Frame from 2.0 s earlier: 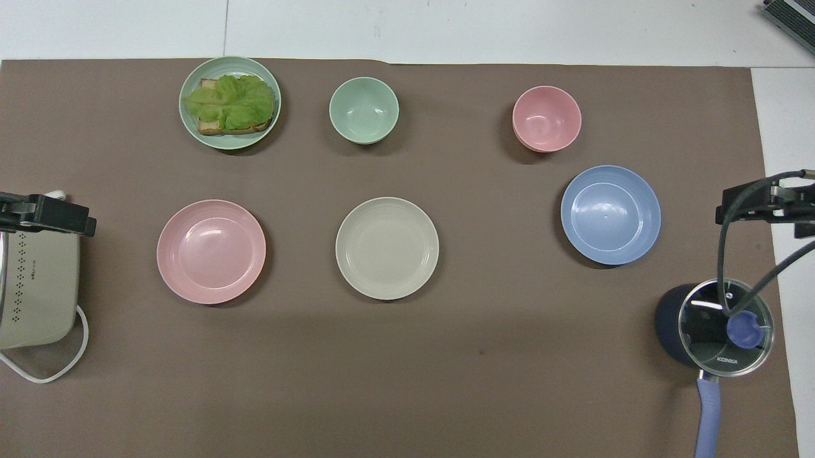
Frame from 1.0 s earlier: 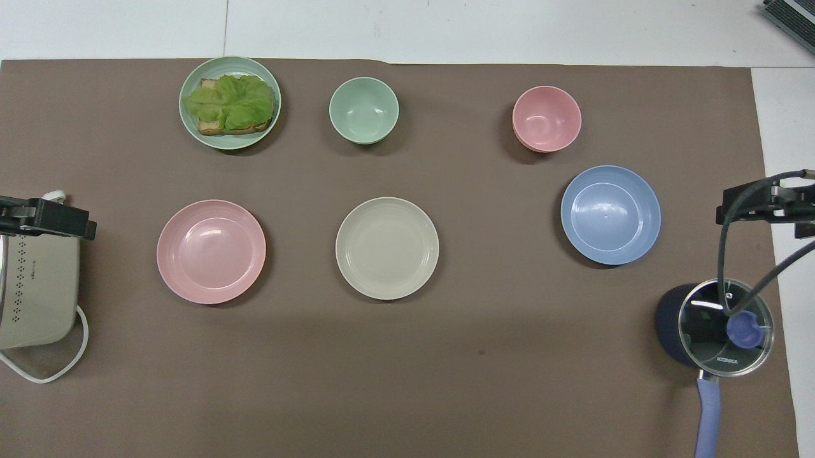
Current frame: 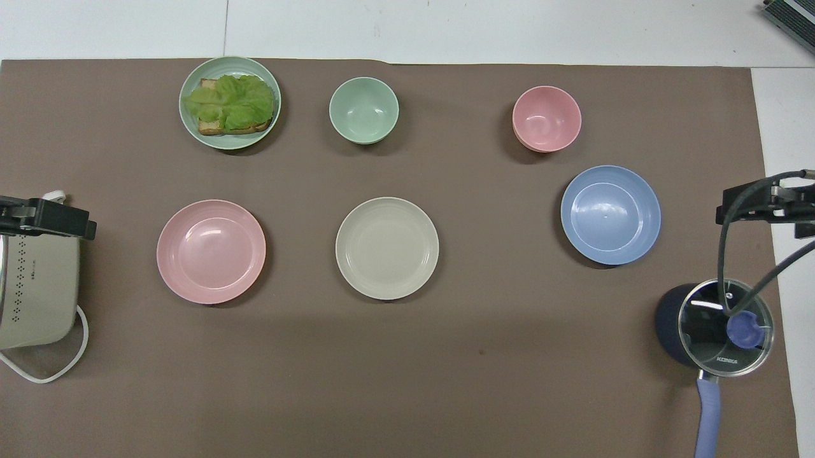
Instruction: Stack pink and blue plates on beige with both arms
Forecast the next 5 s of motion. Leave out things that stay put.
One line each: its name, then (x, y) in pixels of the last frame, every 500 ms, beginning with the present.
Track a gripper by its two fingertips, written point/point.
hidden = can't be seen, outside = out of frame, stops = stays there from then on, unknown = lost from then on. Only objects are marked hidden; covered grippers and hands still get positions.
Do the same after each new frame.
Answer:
pink plate: (211, 252) (211, 252) (211, 252) (211, 252) (211, 252) (213, 252) (213, 251) (206, 248) (236, 237) (305, 229) (375, 233)
robot's left gripper: (85, 230)/(12, 227) (113, 234)/(46, 233) (147, 239)/(89, 238) (176, 251)/(127, 252) (186, 257)/(141, 257) (180, 259)/(152, 259) (165, 250)/(160, 250) (137, 240)/(134, 240) (166, 235)/(163, 236) (269, 234)/(267, 234) (326, 245)/(323, 245)

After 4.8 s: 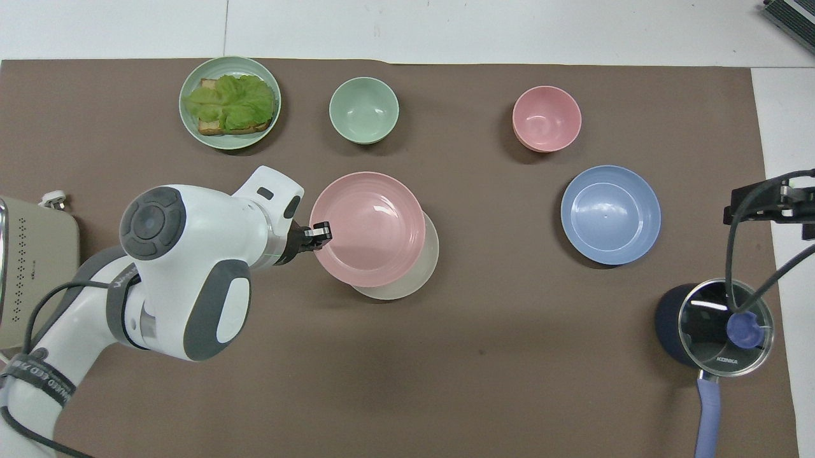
pink plate: (368, 229) (385, 239) (385, 242) stops
robot's left gripper: (316, 241)/(313, 242) (335, 248)/(333, 249) (338, 253)/(336, 253) (338, 253)/(336, 253) (338, 252)/(336, 253) (344, 250)/(329, 254) (336, 234)/(291, 245) (253, 212)/(202, 223) (176, 220)/(116, 222) (140, 216)/(72, 217) (97, 220)/(21, 220)
robot's right gripper: (805, 231)/(730, 216) (805, 229)/(731, 215) (806, 228)/(731, 214) (806, 229)/(731, 214) (806, 229)/(732, 214) (811, 228)/(736, 215) (812, 228)/(737, 215) (811, 226)/(737, 213) (803, 223)/(731, 210) (763, 224)/(704, 216) (718, 225)/(668, 221)

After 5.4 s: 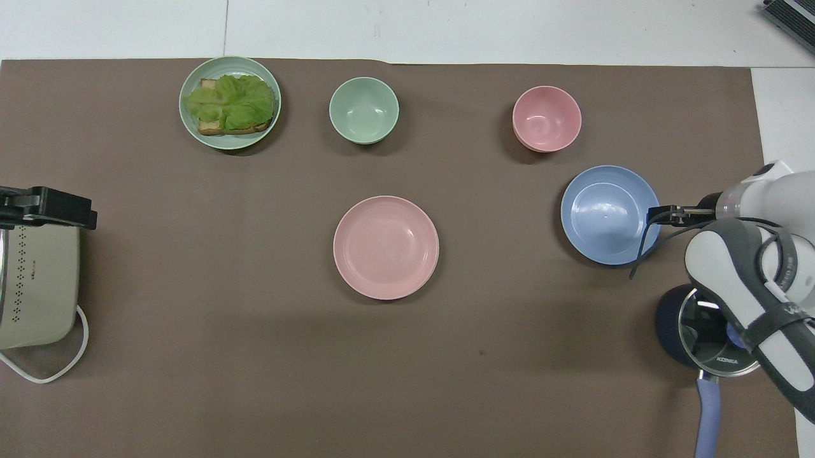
blue plate: (611, 215) (611, 215) (611, 215) (607, 219) (606, 221) (570, 231) (463, 233) (416, 242) (393, 251) (390, 251) (386, 250)
robot's right gripper: (695, 222)/(650, 219) (672, 224)/(646, 222) (664, 222)/(646, 221) (655, 221)/(654, 221) (657, 220)/(655, 220) (622, 226)/(620, 226) (516, 232)/(515, 232) (469, 242)/(468, 242) (448, 250)/(446, 250) (443, 250)/(442, 250) (440, 247)/(439, 247)

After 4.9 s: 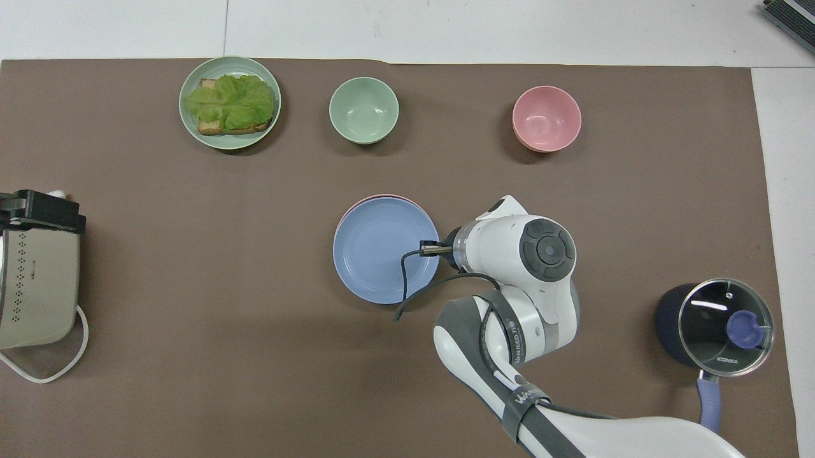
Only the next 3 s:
robot's right gripper: (440, 249)/(439, 249) (440, 241)/(438, 241) (456, 233)/(432, 232) (555, 219)/(508, 210) (709, 240)/(649, 224) (797, 245)/(723, 225) (806, 230)/(728, 213)

